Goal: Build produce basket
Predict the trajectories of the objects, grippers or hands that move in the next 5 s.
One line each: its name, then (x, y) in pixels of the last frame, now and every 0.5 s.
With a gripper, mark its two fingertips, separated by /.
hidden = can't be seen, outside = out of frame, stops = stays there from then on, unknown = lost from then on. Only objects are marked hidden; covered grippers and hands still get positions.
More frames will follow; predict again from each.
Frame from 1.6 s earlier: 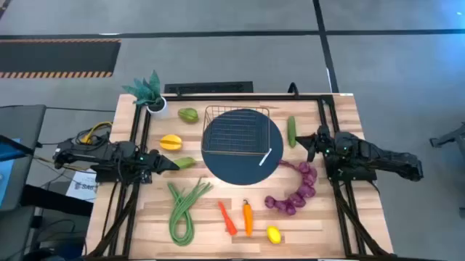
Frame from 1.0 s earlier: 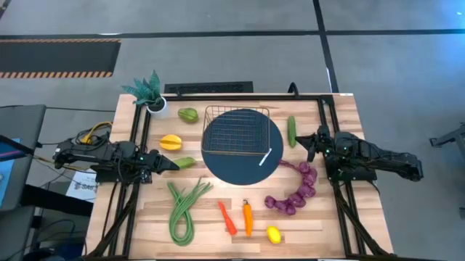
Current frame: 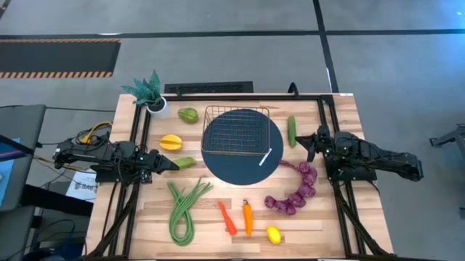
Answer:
robot's left gripper: (179, 169)/(179, 170) (180, 164)/(180, 165) (177, 159)/(178, 161) (173, 155)/(175, 157) (174, 157)/(174, 161) (178, 154)/(177, 157) (172, 130)/(172, 133) (163, 124)/(164, 127) (162, 122)/(162, 124) stops

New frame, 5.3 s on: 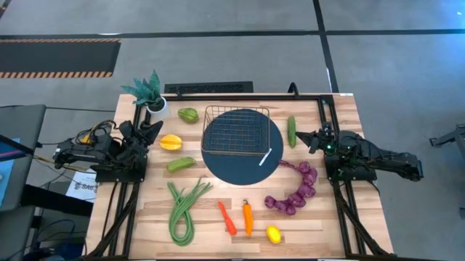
yellow starfruit: (171, 142) (171, 142) (171, 142) (171, 142) (171, 142) (171, 142) (171, 142) (171, 142) (171, 142) (172, 141) (180, 132)
robot's left gripper: (163, 123)/(163, 124) (150, 128)/(148, 130) (153, 129)/(152, 131) (142, 103)/(143, 109) (141, 101)/(143, 106) (163, 108)/(167, 114) (167, 130)/(169, 135) (174, 138)/(176, 143) (171, 135)/(173, 140) (172, 140)/(172, 145) (178, 132)/(178, 133)
robot's right gripper: (295, 132)/(296, 132) (295, 132)/(296, 132) (295, 132)/(296, 132) (295, 132)/(296, 132) (295, 133)/(296, 132) (296, 132)/(296, 132) (295, 133)/(296, 132) (303, 128)/(303, 127) (310, 125)/(311, 124) stops

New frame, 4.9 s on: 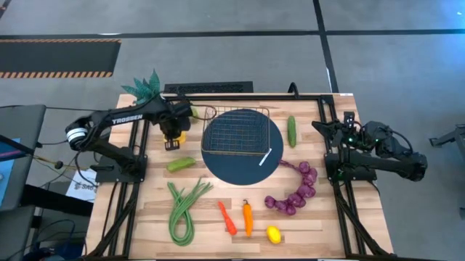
yellow starfruit: (175, 137) (198, 114) (226, 126) (225, 134) (225, 140) (225, 140) (225, 142) (228, 142) stops
robot's left gripper: (176, 135)/(176, 136) (197, 112)/(197, 112) (225, 126)/(225, 126) (223, 139)/(223, 139) (223, 139)/(223, 139) (223, 139)/(223, 139) (222, 138)/(222, 141) (219, 137)/(219, 143) (196, 127)/(198, 133) (176, 141)/(179, 147) (186, 155)/(188, 160)

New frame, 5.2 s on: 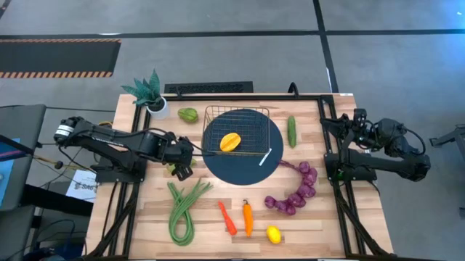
robot's left gripper: (187, 155)/(189, 160) (186, 159)/(189, 163) (190, 168)/(192, 173) (194, 162)/(196, 167) (194, 161)/(195, 166) (179, 167)/(181, 171) (180, 165)/(181, 170) (180, 156)/(178, 161) (177, 149)/(175, 154) (173, 151)/(171, 158) (181, 152)/(176, 159)

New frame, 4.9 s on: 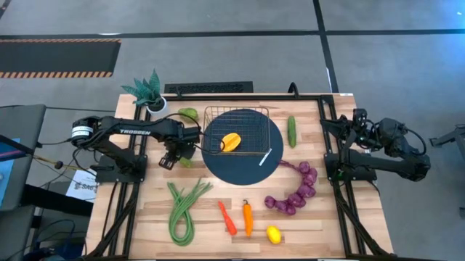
light green gourd: (180, 157) (178, 154) (182, 148) (187, 142) (214, 119) (224, 130) (229, 132) (230, 129) (229, 128) (228, 130) (227, 131)
robot's left gripper: (181, 151)/(177, 158) (176, 152)/(171, 159) (176, 151)/(175, 154) (187, 141)/(187, 144) (214, 117)/(214, 121) (224, 132)/(224, 134) (224, 131)/(224, 134) (226, 129)/(227, 132) (226, 126)/(228, 128) (224, 128)/(225, 130) (223, 129)/(226, 134)

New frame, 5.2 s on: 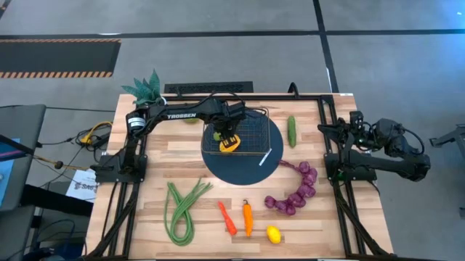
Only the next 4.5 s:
robot's left gripper: (224, 128)/(227, 135) (226, 124)/(228, 132) (215, 109)/(218, 119) (168, 102)/(175, 110) (158, 110)/(164, 118) stops
robot's right gripper: (317, 127)/(317, 125) (314, 129)/(314, 128) (312, 136)/(316, 134) (302, 131)/(307, 129) (295, 137)/(299, 135) (294, 142)/(298, 140) (293, 148)/(304, 142) (287, 138)/(299, 133) (288, 138)/(299, 134) (293, 139)/(298, 137)

